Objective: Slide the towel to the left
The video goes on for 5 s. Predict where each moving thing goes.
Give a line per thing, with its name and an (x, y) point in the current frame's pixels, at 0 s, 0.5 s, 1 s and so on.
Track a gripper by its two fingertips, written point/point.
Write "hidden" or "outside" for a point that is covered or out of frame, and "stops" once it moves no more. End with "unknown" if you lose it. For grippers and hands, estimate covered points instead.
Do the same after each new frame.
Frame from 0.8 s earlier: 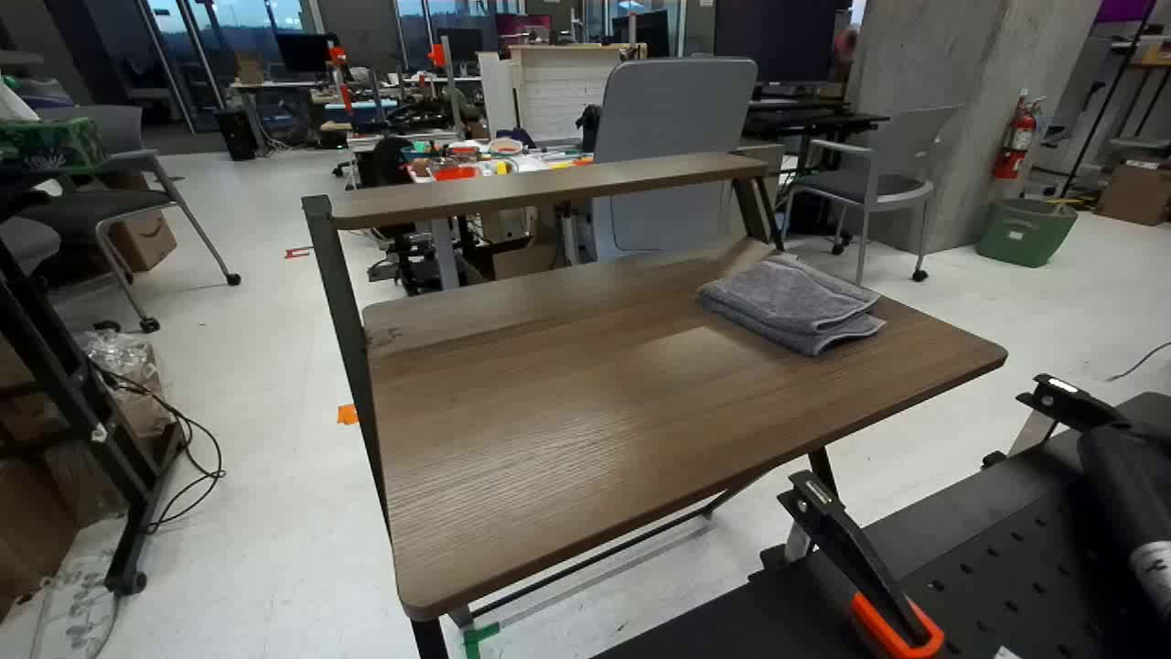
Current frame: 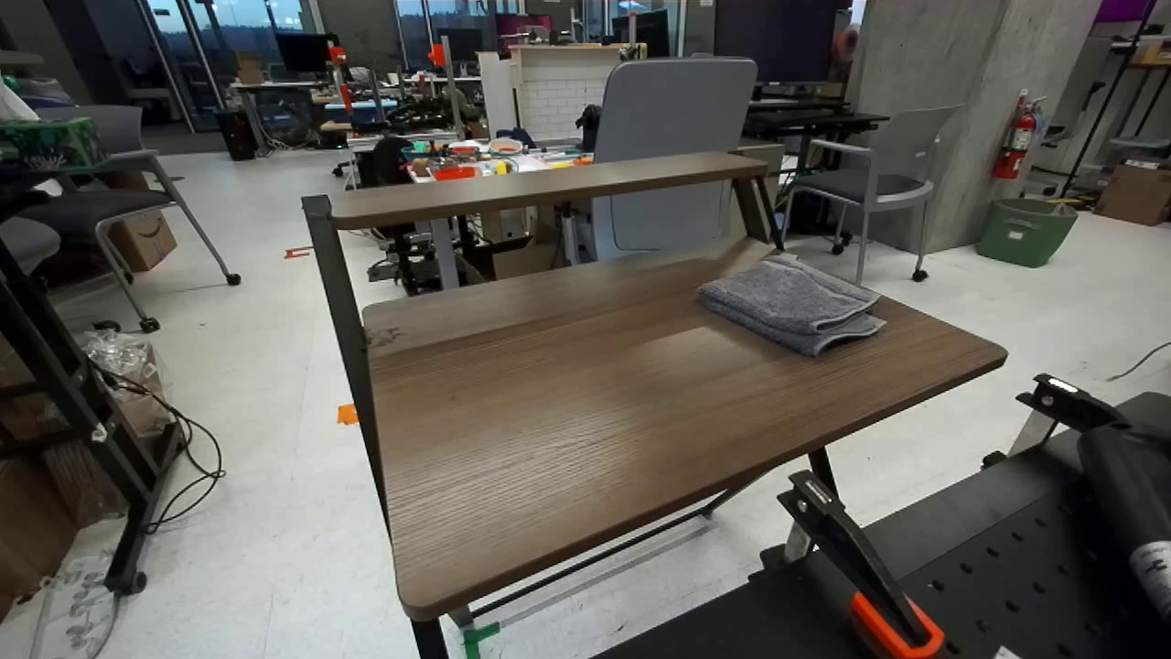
gripper: outside outside outside outside outside outside outside outside (925, 14)/(797, 33) (907, 143)/(806, 160) (877, 215)/(790, 223)

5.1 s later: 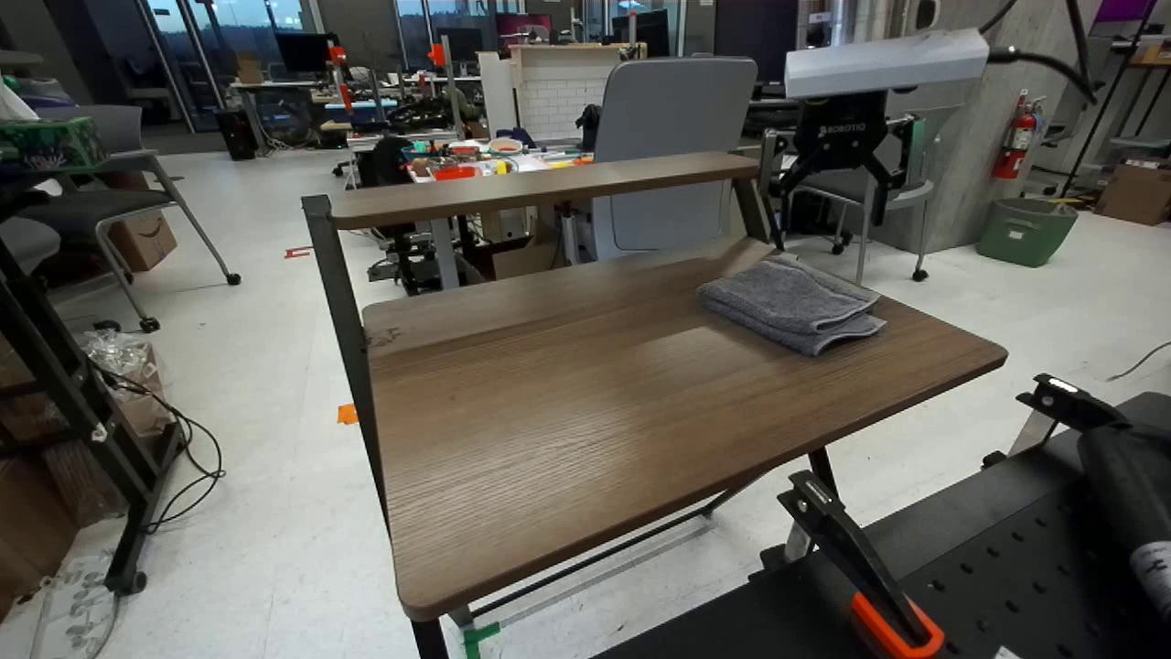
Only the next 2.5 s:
folded gray towel: (790, 302) (790, 302) (790, 302) (770, 314) (710, 347) (626, 389)
gripper: (873, 221)/(788, 227) (862, 262)/(783, 259) (857, 300)/(781, 295) (834, 330)/(758, 327) (774, 369)/(694, 371) (696, 404)/(609, 413)

